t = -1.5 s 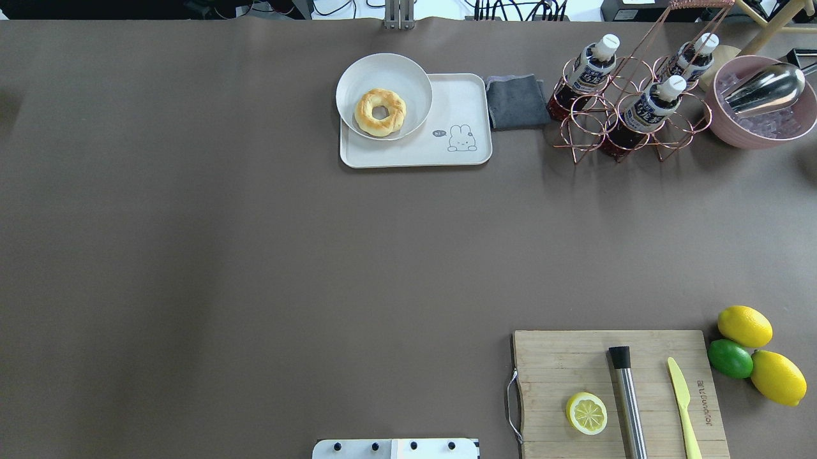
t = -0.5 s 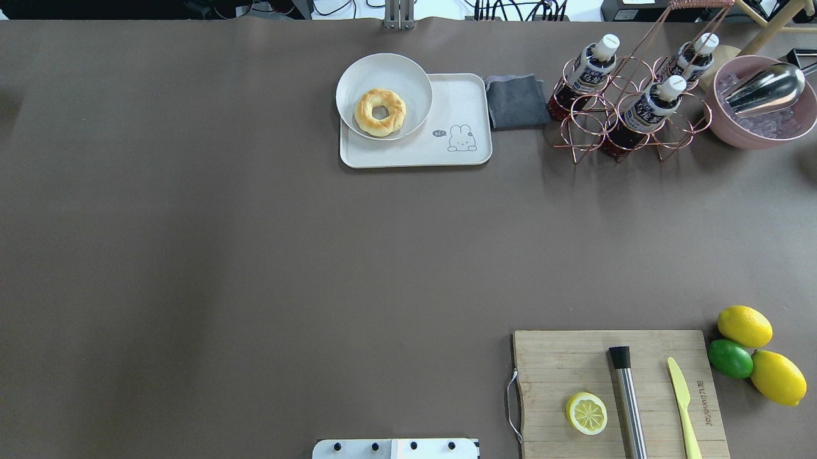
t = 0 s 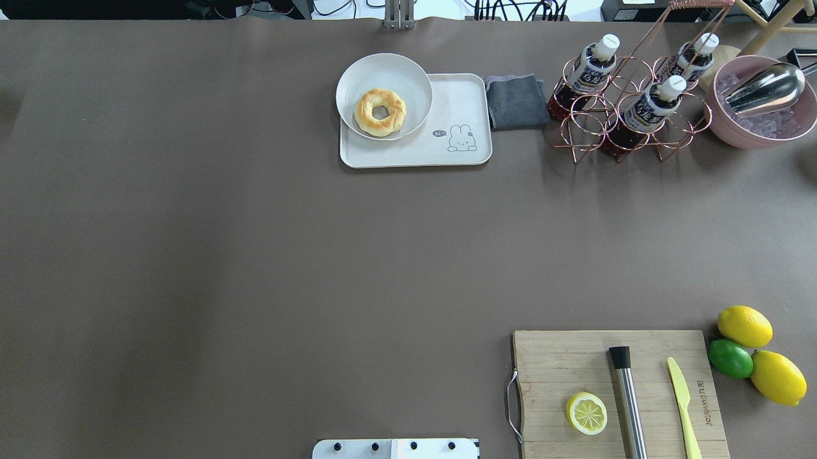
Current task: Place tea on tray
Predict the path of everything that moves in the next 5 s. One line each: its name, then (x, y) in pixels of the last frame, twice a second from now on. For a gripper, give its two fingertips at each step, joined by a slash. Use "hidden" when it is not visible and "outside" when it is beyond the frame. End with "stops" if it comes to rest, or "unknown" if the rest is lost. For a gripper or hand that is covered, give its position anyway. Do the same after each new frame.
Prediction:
robot's right gripper: outside outside outside (798, 156)/outside (681, 130)/(732, 122) (660, 111)/(709, 104) (649, 96)/(692, 92) (648, 90)/(683, 88) (651, 89)/(682, 87) (651, 88)/(678, 86) (655, 87)/(672, 86)

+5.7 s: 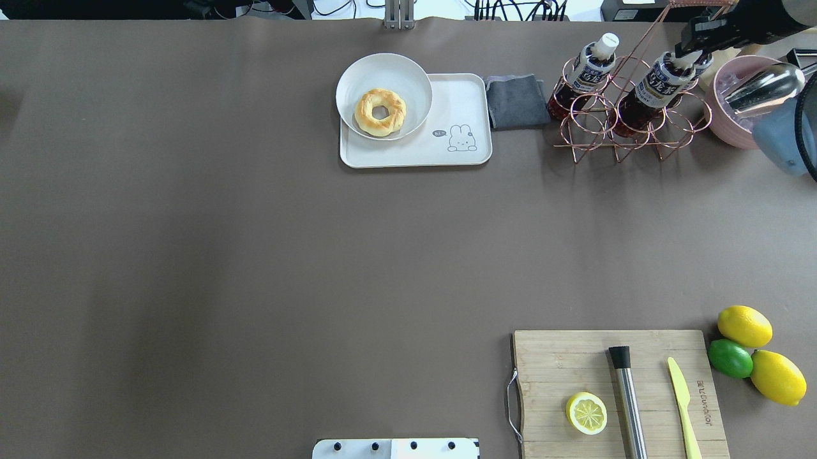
tea bottle with white cap: (656, 93) (674, 77) (629, 66) (517, 98) (428, 155) (403, 193) (383, 224) stops
robot's left gripper: outside outside outside outside outside outside outside outside outside outside (94, 115)/(142, 120)
robot's right gripper: (671, 56)/(688, 55) (701, 31)/(720, 31) outside (543, 32)/(564, 36) (415, 104)/(437, 108) (365, 169)/(386, 171) (366, 187)/(387, 189) (366, 188)/(387, 190) (362, 190)/(399, 192) (366, 158)/(425, 163) (451, 133)/(509, 133)

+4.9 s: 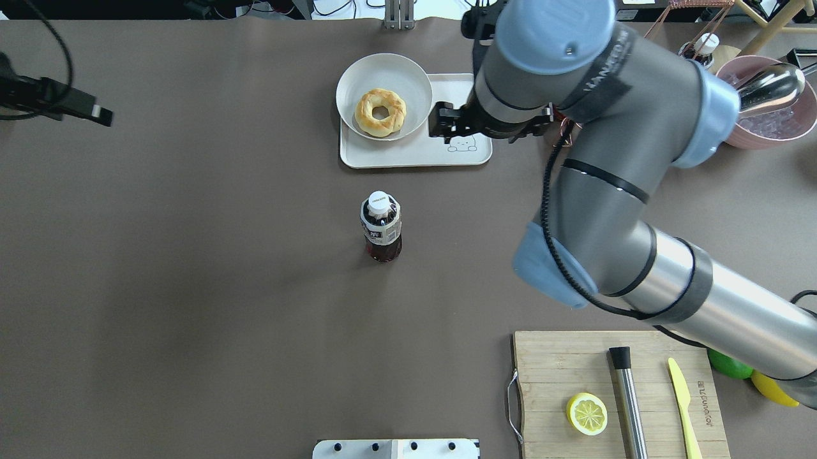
tea bottle with white cap: (382, 227) (382, 227) (382, 227) (382, 227) (382, 227) (382, 227) (382, 227) (383, 227) (383, 226) (390, 222) (411, 194)
robot's left gripper: (54, 111)/(100, 118) (225, 136)/(278, 136) (312, 181)/(370, 184) (332, 197)/(390, 200) (337, 202)/(394, 206) (345, 209)/(398, 212) (349, 208)/(398, 211) (354, 202)/(401, 205) (359, 199)/(398, 201) (367, 198)/(395, 199) (389, 171)/(410, 171)
robot's right gripper: (430, 135)/(489, 136) (537, 130)/(590, 128) (634, 136)/(684, 128) (677, 149)/(724, 140) stops

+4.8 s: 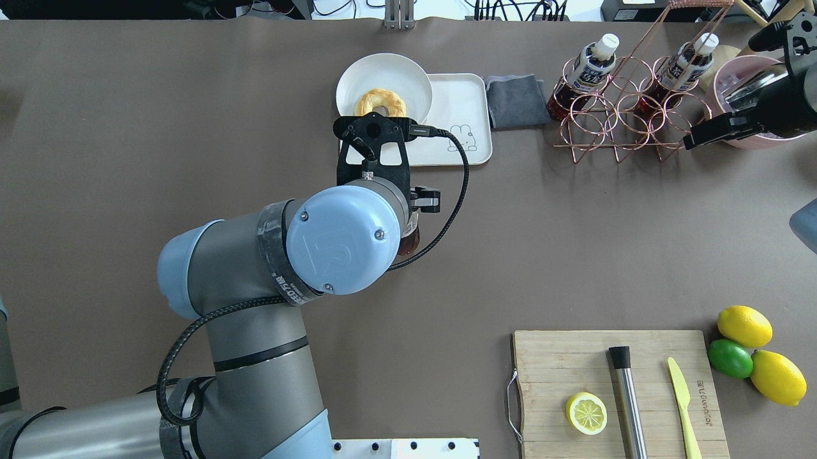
tea bottle with white cap: (397, 218) (426, 166) hidden hidden hidden hidden hidden hidden hidden hidden (458, 91)
robot's left gripper: (380, 191)/(401, 191) (405, 135)/(427, 134) (449, 51)/(471, 48) (456, 23)/(476, 21) (450, 33)/(468, 32) (457, 46)/(475, 45) (471, 45)/(489, 45) (467, 48)/(485, 48) (460, 52)/(478, 52) (456, 45)/(494, 45) (430, 15)/(487, 12)
robot's right gripper: (680, 144)/(727, 136) (680, 145)/(727, 136) (684, 147)/(731, 139) (728, 160)/(777, 157) (782, 189)/outside (791, 193)/outside stops

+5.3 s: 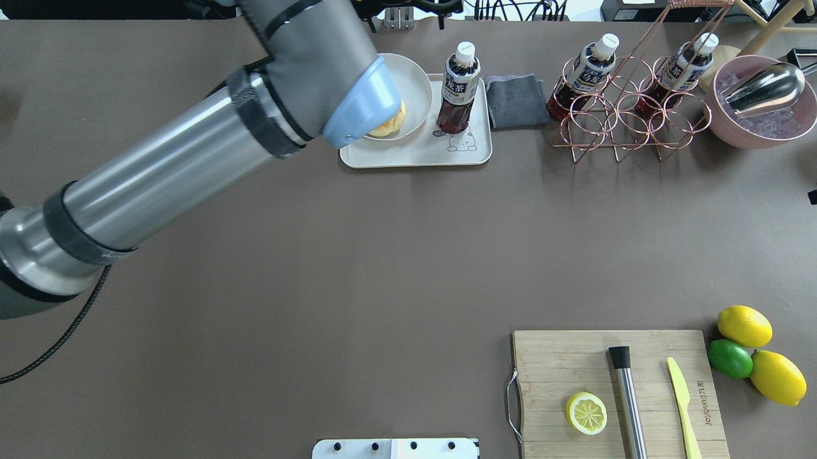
robot's left gripper: (375, 26)/(436, 25) (172, 39)/(236, 52) outside outside outside outside outside outside outside outside outside
robot's right gripper: (800, 199)/outside outside outside outside outside stops

